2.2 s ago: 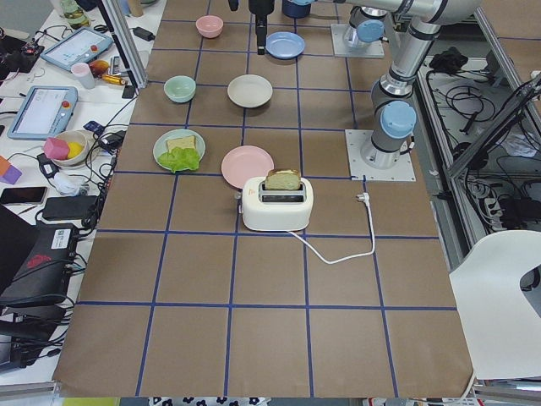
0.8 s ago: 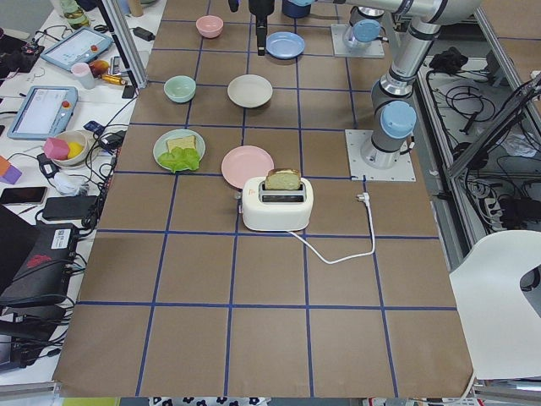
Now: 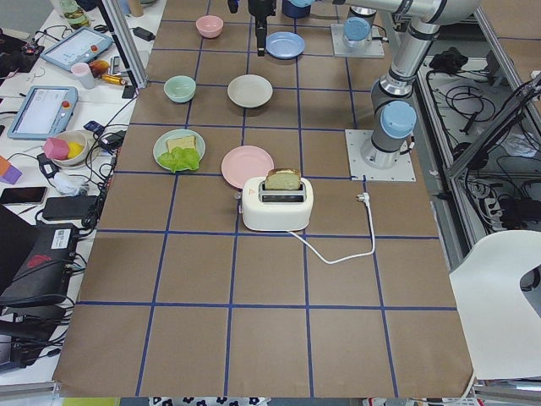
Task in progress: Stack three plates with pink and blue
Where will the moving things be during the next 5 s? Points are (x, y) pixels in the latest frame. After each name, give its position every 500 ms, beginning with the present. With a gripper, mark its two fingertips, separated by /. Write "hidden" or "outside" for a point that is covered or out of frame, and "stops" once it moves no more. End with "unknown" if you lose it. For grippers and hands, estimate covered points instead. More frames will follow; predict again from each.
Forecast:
pink plate: (248, 167) (248, 167) (248, 167) (248, 167) (248, 167) (245, 159) (241, 150) (240, 134) (246, 103) (248, 92) (249, 91)
blue plate: (285, 45) (285, 45) (285, 45) (285, 45) (285, 45) (282, 43) (279, 40) (276, 38) stops
left gripper: (261, 56)/(261, 53) (253, 97)/(254, 93) (248, 128)/(248, 124) (247, 140)/(248, 135) (247, 152)/(248, 147) (245, 144)/(245, 140) (242, 132)/(242, 129) (242, 114)/(242, 112) (247, 85)/(247, 83) (246, 71)/(246, 69) (242, 65)/(243, 62)
right gripper: outside outside (283, 37)/(283, 33) (282, 37)/(282, 34) (282, 38)/(282, 35) (280, 34)/(280, 31) (278, 30)/(278, 27) (276, 27)/(276, 24) stops

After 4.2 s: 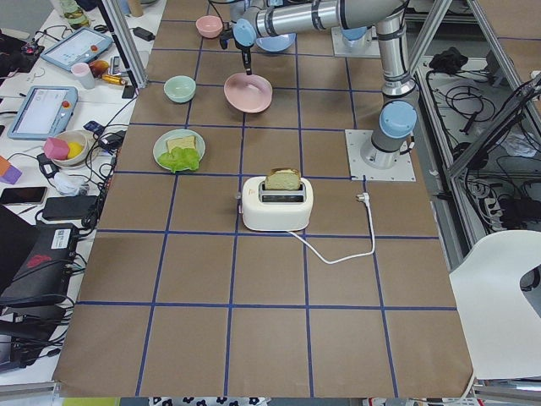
blue plate: (275, 36) (274, 36) (273, 36) (268, 39) (259, 50) (252, 67) (251, 76) (250, 86) stops
left gripper: (249, 75)/(249, 73) (245, 69)/(245, 66) (241, 63)/(242, 60) (240, 49)/(240, 46) (241, 37)/(241, 34) (244, 41)/(244, 38) (249, 45)/(249, 42) (255, 50)/(255, 47) (258, 53)/(258, 50) stops
right gripper: (275, 25)/(275, 22) (274, 24)/(274, 22) (274, 23)/(274, 21) (270, 25)/(270, 23) (263, 36)/(263, 33) (258, 52)/(258, 49) (257, 59)/(257, 56) (256, 66)/(256, 63) (248, 53)/(248, 49) (239, 35)/(239, 31) outside

